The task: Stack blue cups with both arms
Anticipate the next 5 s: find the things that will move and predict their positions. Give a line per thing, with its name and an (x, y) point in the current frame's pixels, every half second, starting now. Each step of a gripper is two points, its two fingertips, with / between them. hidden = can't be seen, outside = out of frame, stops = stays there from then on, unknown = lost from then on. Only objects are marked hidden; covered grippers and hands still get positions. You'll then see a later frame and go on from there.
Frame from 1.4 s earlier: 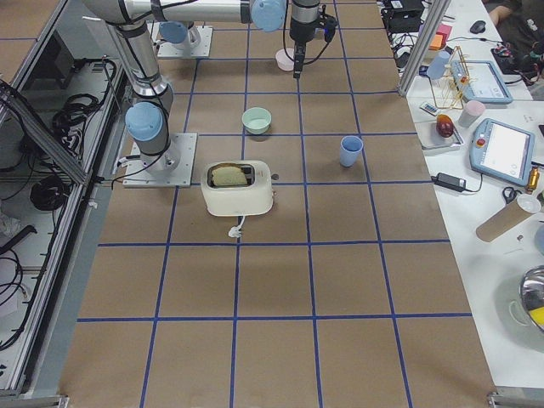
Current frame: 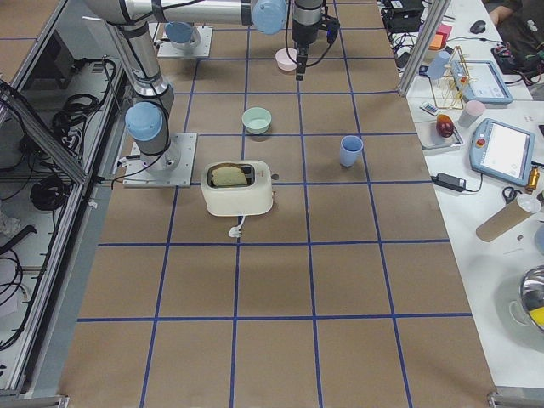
blue cup: (350, 150) (350, 150) (350, 150) (350, 150) (350, 151) (350, 151) (349, 151) (345, 140) (341, 129) (333, 114) (300, 77)
blue cup: hidden hidden hidden (327, 45) hidden hidden hidden hidden hidden (252, 87) (252, 87)
right gripper: (299, 81)/(299, 77) (324, 99)/(324, 94) (339, 120)/(338, 116) (351, 143)/(350, 138) (356, 154)/(355, 150) (355, 158)/(354, 154) (354, 162)/(354, 158) (349, 149)/(349, 145) (344, 136)/(343, 132) (334, 119)/(334, 116) (302, 80)/(302, 76)
left gripper: outside outside outside (329, 46)/(329, 43) (313, 52)/(313, 49) (285, 63)/(285, 60) (257, 74)/(258, 71) (265, 51)/(266, 48) (273, 28)/(274, 26) (280, 8)/(280, 6) outside

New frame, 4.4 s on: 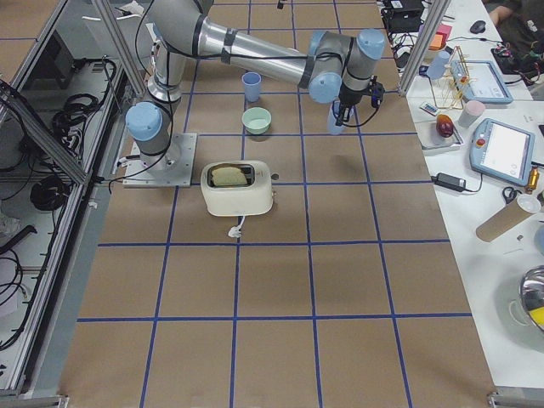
blue cup: (337, 119) (305, 83) (284, 68) (268, 64) (256, 68) (254, 67) (254, 68) (253, 71) (251, 77) stops
right gripper: (339, 125)/(339, 122) (306, 86)/(306, 82) (284, 71)/(284, 68) (267, 67)/(268, 64) (254, 71)/(255, 68) (253, 70)/(254, 67) (252, 72)/(253, 68) (252, 75)/(253, 71) (251, 79)/(251, 75) (270, 80)/(270, 75) (283, 79)/(283, 74)

